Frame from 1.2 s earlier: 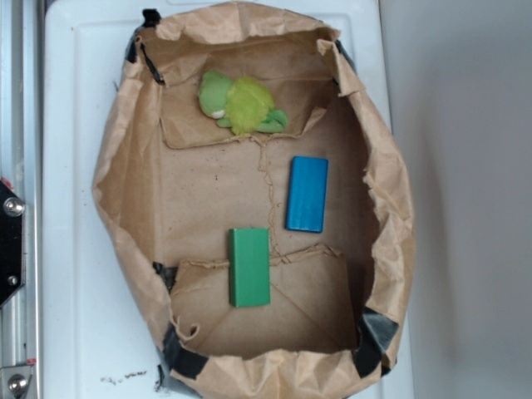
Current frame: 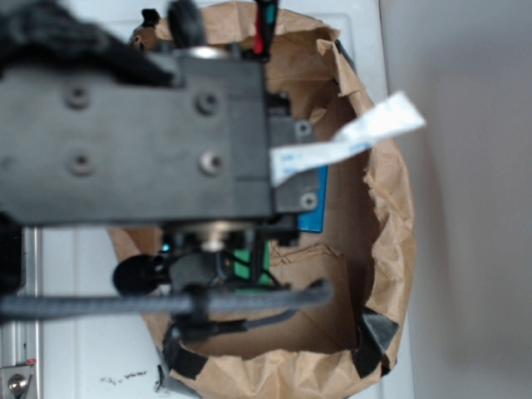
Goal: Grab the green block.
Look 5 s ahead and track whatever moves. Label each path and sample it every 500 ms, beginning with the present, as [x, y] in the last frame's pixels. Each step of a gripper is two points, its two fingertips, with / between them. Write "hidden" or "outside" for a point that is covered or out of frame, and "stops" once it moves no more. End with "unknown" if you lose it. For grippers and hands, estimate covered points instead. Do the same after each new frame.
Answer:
black robot gripper: [170, 241]/[170, 112] [180, 246]/[180, 135] [174, 248]/[174, 143] [180, 241]/[212, 148] [201, 224]/[274, 154] [210, 223]/[294, 172] [205, 237]/[291, 195] [201, 251]/[288, 219] [200, 262]/[288, 240] [205, 269]/[290, 258] [218, 269]/[283, 266]

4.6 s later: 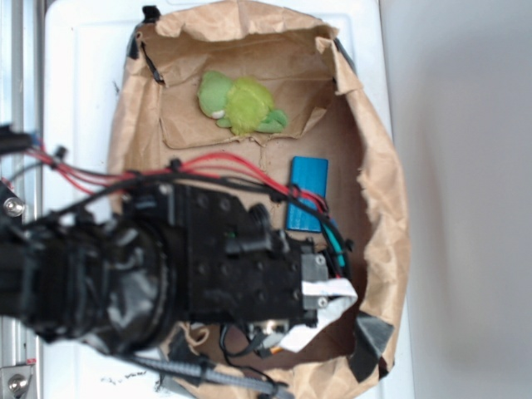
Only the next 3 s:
green block: [249, 267] [249, 267] [249, 267] hidden hidden hidden [213, 167]
black robot gripper: [206, 270]/[291, 262] [220, 269]/[281, 266] [229, 269]/[271, 267] [240, 265]/[281, 255] [236, 238]/[265, 214] [233, 210]/[250, 174] [230, 194]/[240, 150]

